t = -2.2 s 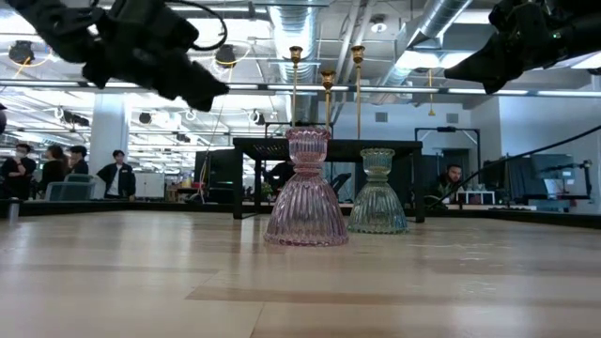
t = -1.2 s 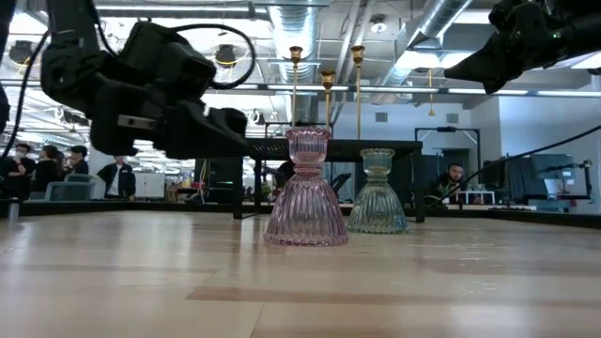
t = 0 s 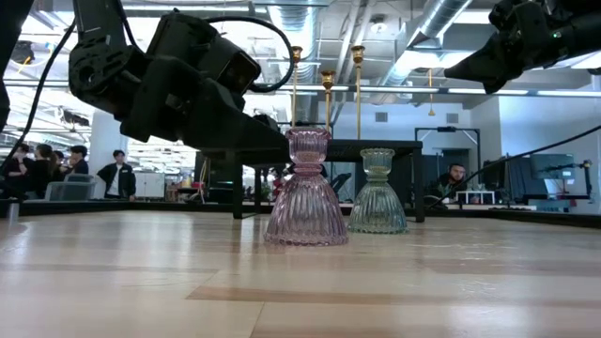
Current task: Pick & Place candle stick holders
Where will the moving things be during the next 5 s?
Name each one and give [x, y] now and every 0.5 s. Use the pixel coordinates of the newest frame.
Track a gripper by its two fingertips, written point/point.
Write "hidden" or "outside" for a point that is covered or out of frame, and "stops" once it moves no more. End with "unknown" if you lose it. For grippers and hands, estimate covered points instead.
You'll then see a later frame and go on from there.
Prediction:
pink ribbed glass candlestick holder: [306, 188] [306, 188] [306, 188] [306, 188] [311, 188] [311, 188] [312, 177] [303, 126] [290, 74] [277, 83] [286, 106]
robot's left gripper: [305, 143]/[277, 127] [304, 138]/[272, 130] [308, 142]/[277, 134] [331, 161]/[305, 154] [338, 157]/[316, 150] [335, 159]/[320, 153] [333, 159]/[323, 153] [329, 113]/[321, 103] [294, 47]/[295, 39] [274, 79]/[279, 74] [288, 105]/[294, 101]

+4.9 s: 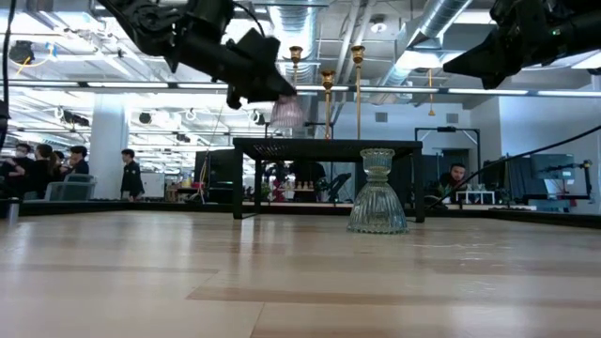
pink ribbed glass candlestick holder: [286, 104] [284, 114] [287, 119] stops
robot's left gripper: [289, 97]/[295, 92] [287, 110]/[293, 106] [291, 118]/[297, 115] [290, 120]/[299, 115] [290, 114]/[303, 106] [287, 84]/[301, 70] [283, 32]/[289, 21] [289, 37]/[289, 37] [275, 54]/[275, 54] [209, 57]/[209, 57] [189, 82]/[189, 82]
robot's right gripper: [445, 68]/[445, 68] [445, 68]/[445, 68] [445, 68]/[445, 68] [445, 68]/[445, 68] [445, 69]/[445, 69] [445, 69]/[445, 69] [445, 69]/[445, 69] [445, 71]/[445, 71] [446, 81]/[446, 81] [458, 55]/[458, 55] [458, 96]/[458, 96]

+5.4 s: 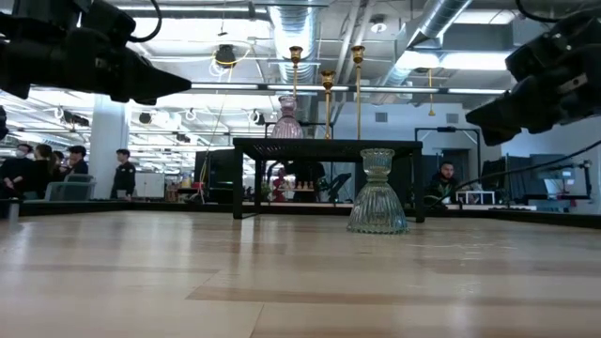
green ribbed glass candlestick holder: [377, 192] [377, 192] [377, 192] [377, 192] [377, 192] [377, 186] [376, 157] [375, 129] [372, 124] [370, 118] [370, 118]
robot's right gripper: [468, 117]/[468, 117] [454, 128]/[454, 128] [425, 160]/[425, 160] [395, 181]/[386, 187] [378, 156]/[360, 169] [374, 164]/[363, 172] [369, 164]/[364, 169] [367, 106]/[365, 113] [359, 58]/[360, 64] [359, 96]/[363, 100] [364, 109]/[369, 113]

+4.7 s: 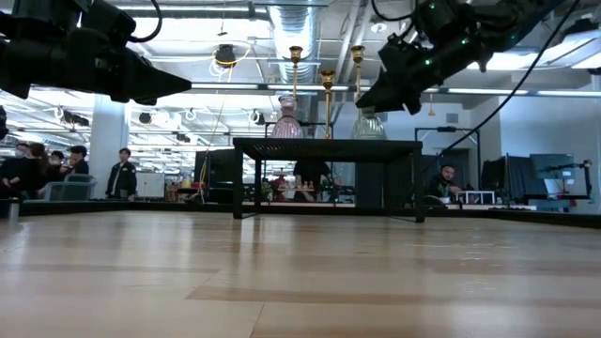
robot's right gripper: [360, 105]/[364, 109] [366, 112]/[370, 115] [365, 112]/[370, 115] [364, 111]/[372, 117] [388, 76]/[394, 86] [403, 71]/[403, 74] [400, 63]/[400, 63] [419, 72]/[419, 72] [441, 43]/[441, 43] [470, 39]/[470, 39] [477, 35]/[477, 35]

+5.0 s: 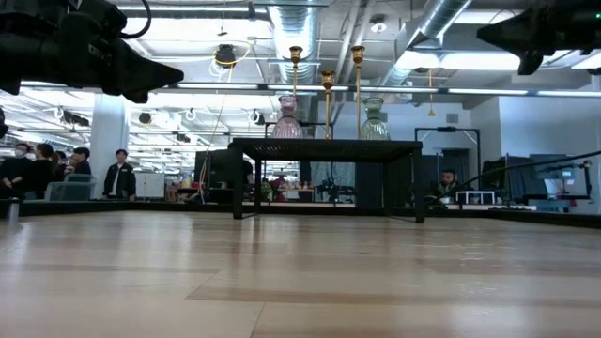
robot's left gripper: [183, 77]/[183, 77] [183, 77]/[183, 77] [183, 78]/[183, 78] [183, 78]/[183, 78] [183, 77]/[183, 77] [170, 58]/[170, 58] [161, 75]/[161, 74] [163, 81]/[163, 81] [166, 108]/[165, 108] [163, 138]/[163, 137] [162, 146]/[162, 146]
robot's right gripper: [477, 35]/[477, 35] [462, 69]/[462, 69] [457, 93]/[457, 93] [458, 103]/[458, 103] stops

